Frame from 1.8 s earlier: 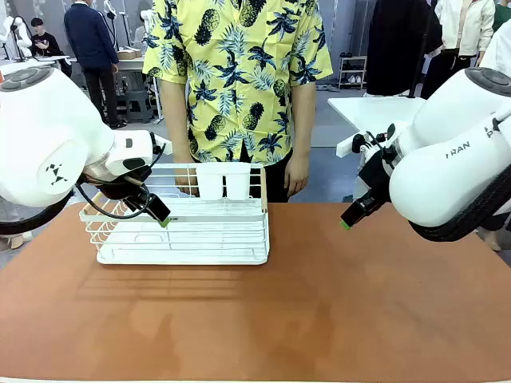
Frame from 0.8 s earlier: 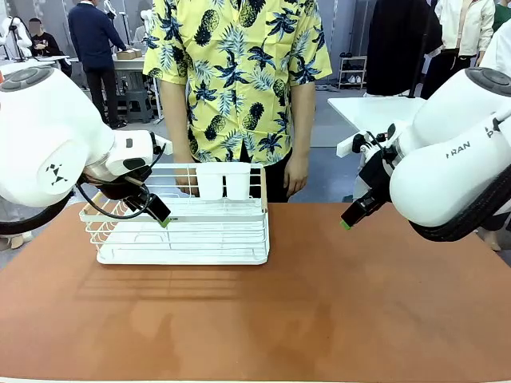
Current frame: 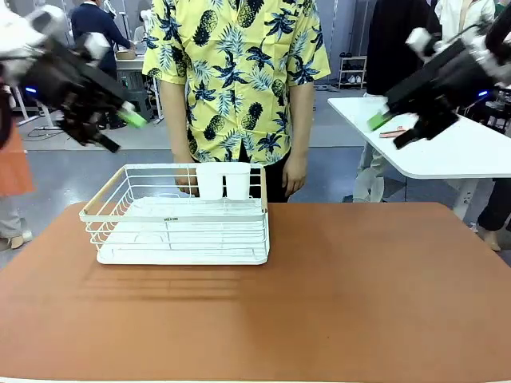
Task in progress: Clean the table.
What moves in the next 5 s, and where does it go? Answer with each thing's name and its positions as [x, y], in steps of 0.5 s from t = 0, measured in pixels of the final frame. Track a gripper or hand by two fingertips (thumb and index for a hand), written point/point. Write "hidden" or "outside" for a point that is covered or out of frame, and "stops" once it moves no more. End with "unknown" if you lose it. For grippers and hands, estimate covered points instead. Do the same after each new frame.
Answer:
pink lint roller: [402, 133] [402, 133] [402, 133] [402, 133] [402, 133] [402, 133] [402, 133] [398, 124] [394, 115] [311, 96] [193, 99]
hand on the left: [196, 186]/[192, 194] [196, 186]/[192, 194] [195, 186]/[192, 194] [195, 186]/[192, 194] [197, 187]/[194, 195] [209, 188]/[205, 196] [239, 180]/[236, 191] [290, 147]/[286, 158] [342, 114]/[336, 125] [296, 93]/[293, 108] [190, 93]/[186, 109]
hand on the right: [283, 187]/[287, 196] [283, 187]/[286, 196] [283, 187]/[286, 196] [283, 187]/[285, 196] [287, 184]/[290, 193] [311, 170]/[315, 179] [356, 123]/[363, 127] [371, 112]/[378, 116] [386, 101]/[394, 104] [308, 78]/[308, 86] [288, 122]/[287, 132]
robot's left gripper: [145, 132]/[122, 152] [28, 102]/[29, 149] outside outside stops
robot's right gripper: [392, 146]/[368, 129] [455, 148]/[450, 105] outside outside stops

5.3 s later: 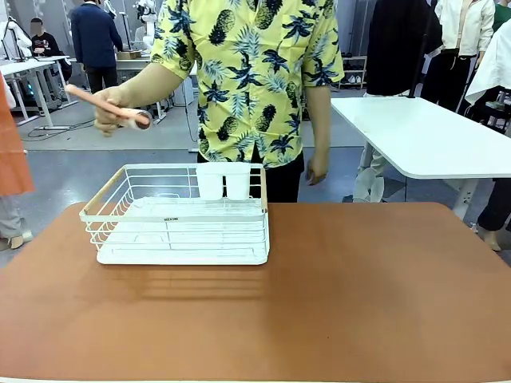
pink lint roller: [117, 110] [101, 114] [85, 119] [73, 125] [66, 127] [63, 126] [62, 125] [61, 124] [61, 126] stops
hand on the left: [111, 101]/[105, 117] [95, 105]/[88, 119] [78, 109]/[71, 120] [68, 115]/[58, 123] [63, 117]/[51, 122] [60, 115]/[48, 119] [58, 114]/[47, 119] [56, 113]/[46, 118] [56, 116]/[45, 120] [55, 119]/[45, 122] [55, 122]/[45, 124]
hand on the right: [307, 177]/[310, 185] [307, 180]/[309, 188] [307, 182]/[308, 191] [302, 185]/[302, 194] [298, 186]/[298, 195] [300, 186]/[300, 195] [303, 185]/[303, 194] stops
robot's left gripper: outside outside outside outside outside outside [5, 65]/outside [30, 88]/[5, 129] [38, 98]/[14, 138] [44, 109]/[28, 137] [43, 120]/[39, 128]

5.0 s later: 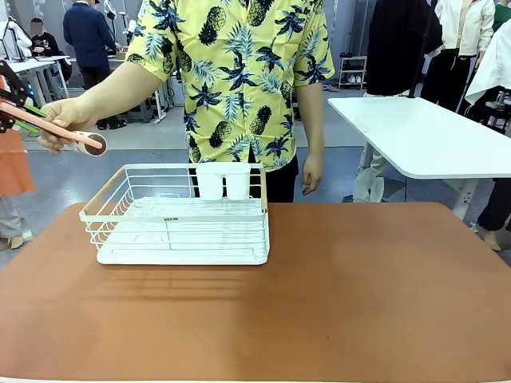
pink lint roller: [61, 130] [61, 129] [61, 129] [61, 129] [61, 129] [61, 129] [61, 129] [61, 129] [59, 121] [57, 113] [61, 136]
white wire dish rack: [180, 216] [180, 216] [180, 216] [180, 216] [180, 216] [221, 184] [263, 151] [305, 118] [278, 119] [251, 120] [241, 112]
hand on the left: [55, 122]/[45, 124] [57, 129]/[48, 134] [76, 160]/[73, 172] [119, 181]/[113, 188] [114, 188]/[102, 189] [151, 161]/[140, 169] [189, 134]/[178, 150] [226, 107]/[216, 130] [210, 107]/[202, 127] [194, 106]/[188, 124] [187, 98]/[181, 114]
hand on the right: [304, 186]/[304, 195] [303, 186]/[303, 196] [301, 188]/[301, 197] [296, 187]/[297, 198] [279, 182]/[280, 196] [303, 155]/[306, 171] [326, 127]/[331, 146] [350, 100]/[356, 121] [329, 104]/[335, 122] [309, 109]/[313, 122] [302, 104]/[307, 123]
robot's left gripper: [43, 120]/[39, 128] [42, 119]/[38, 127] [42, 118]/[38, 126] [42, 118]/[38, 126] [42, 118]/[38, 126] [42, 118]/[38, 126] [42, 118]/[38, 126] [42, 118]/[38, 126] [42, 118]/[38, 126] [41, 94]/[35, 100] [53, 117]/[46, 118]

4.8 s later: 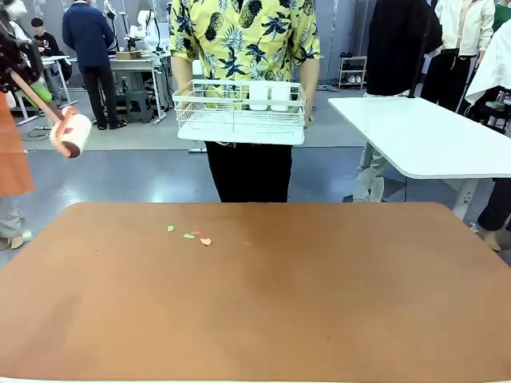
pink lint roller: [57, 122] [68, 158] [69, 160] [85, 178] [101, 196] [113, 212] [114, 216] [119, 216] [130, 217] [144, 217] [162, 218]
white wire dish rack: [240, 113] [242, 110] [252, 113] [253, 113] [255, 113] [256, 113] [256, 113] [256, 114] [254, 114] [251, 114] [249, 114]
hand on the left: [186, 98]/[180, 114] [189, 97]/[182, 113] [193, 101]/[187, 118] [195, 101]/[188, 119] [196, 102]/[190, 119] [197, 102]/[191, 120] [197, 102]/[191, 120] [197, 103]/[191, 120] [196, 102]/[189, 120] stops
hand on the right: [302, 105]/[306, 124] [303, 101]/[308, 122] [303, 102]/[303, 117] [306, 102]/[306, 116] [308, 101]/[309, 115] [310, 101]/[311, 114] [310, 101]/[311, 114] [310, 101]/[311, 115] [308, 101]/[309, 115] [306, 101]/[307, 115] [305, 102]/[305, 115]
robot's left gripper: [48, 100]/[41, 103] [62, 139]/[55, 140] [64, 142]/[57, 143] [73, 163]/[67, 164] [92, 187]/[87, 188] [106, 194]/[101, 196] [105, 199]/[100, 201] [108, 201]/[105, 202] [117, 201]/[112, 204] [135, 203]/[131, 206] [153, 205]/[149, 208]

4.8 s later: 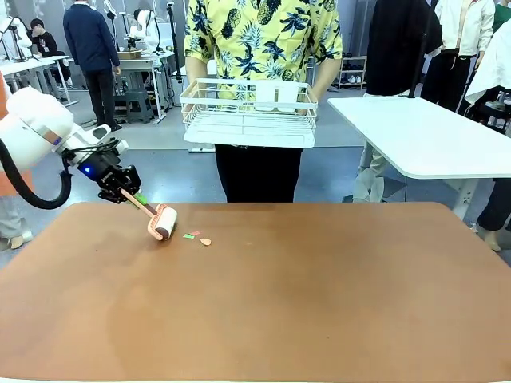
pink lint roller: [155, 218] [174, 219] [191, 221] [206, 223] [218, 223] [222, 223] [222, 209] [218, 196] [188, 177] [130, 157] [65, 143]
white wire dish rack: [249, 114] [249, 115] [252, 116] [252, 117] [252, 117] [252, 117] [251, 117] [250, 117] [251, 117] [255, 117] [260, 117]
oblong green paper scrap: [188, 236] hidden hidden [227, 229] hidden hidden hidden hidden hidden hidden hidden
red paper scrap: [196, 233] [196, 233] hidden [220, 224] [230, 225] [237, 227] [238, 216] [233, 204] [203, 188] [145, 172] [80, 160]
orange paper scrap: [206, 242] [206, 242] [206, 242] hidden [230, 232] [229, 234] [228, 222] [223, 210] [191, 193] [132, 177] [65, 164]
hand on the right: [305, 101]/[305, 115] [305, 102]/[305, 116] [308, 103]/[309, 116] [309, 103]/[311, 117] [309, 104]/[311, 117] [309, 104]/[310, 117] [308, 103]/[309, 117] [307, 103]/[309, 117] [308, 103]/[310, 117] [311, 103]/[313, 116] [315, 102]/[317, 116]
robot's left gripper: [146, 204]/[142, 207] [163, 206]/[159, 210] [180, 209]/[176, 213] [196, 212]/[192, 215] [210, 211]/[206, 214] [214, 208]/[210, 212] [213, 196]/[209, 199] [209, 180]/[204, 183] [198, 170]/[192, 172] [108, 125]/[101, 125] [60, 124]/[52, 123]

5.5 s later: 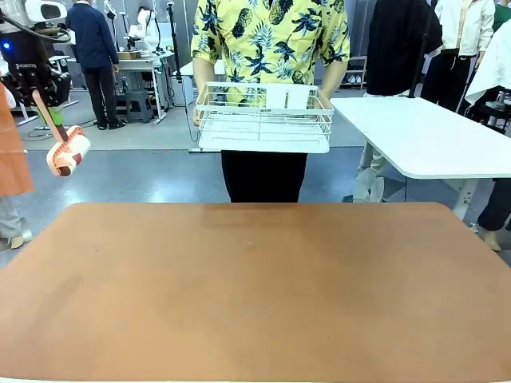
pink lint roller: [64, 141] [64, 141] [64, 141] [64, 141] [64, 141] [64, 141] [64, 141] [64, 141] [73, 147] [91, 158] [106, 160]
white wire dish rack: [264, 118] [273, 123] [278, 130] [253, 169] [246, 209] [248, 224] stops
square green paper scrap: hidden hidden hidden hidden hidden hidden hidden hidden hidden [87, 169] [105, 170]
hand on the left: [202, 105]/[197, 123] [209, 110]/[204, 129] [213, 117]/[208, 136] [183, 149]/[179, 167] [167, 180]/[161, 192] [179, 191]/[175, 200] [197, 189]/[196, 198] [202, 184]/[201, 194] [187, 179]/[183, 188] [175, 174]/[169, 182] [192, 173]/[185, 180]
hand on the right: [319, 103]/[321, 117] [327, 107]/[329, 122] [331, 113]/[335, 129] [317, 146]/[323, 163] [322, 179]/[331, 191] [328, 187]/[335, 195] [326, 185]/[330, 193] [316, 183]/[320, 193] [284, 176]/[288, 187] [265, 171]/[268, 183] [283, 170]/[287, 182]
robot's left gripper: [58, 123]/[50, 122] [58, 123]/[50, 123] [58, 123]/[50, 123] [58, 123]/[50, 123] [58, 123]/[50, 123] [58, 123]/[50, 123] [58, 123]/[50, 123] [58, 123]/[50, 123] [64, 125]/[55, 126] [97, 147]/[90, 151] [100, 147]/[97, 153]

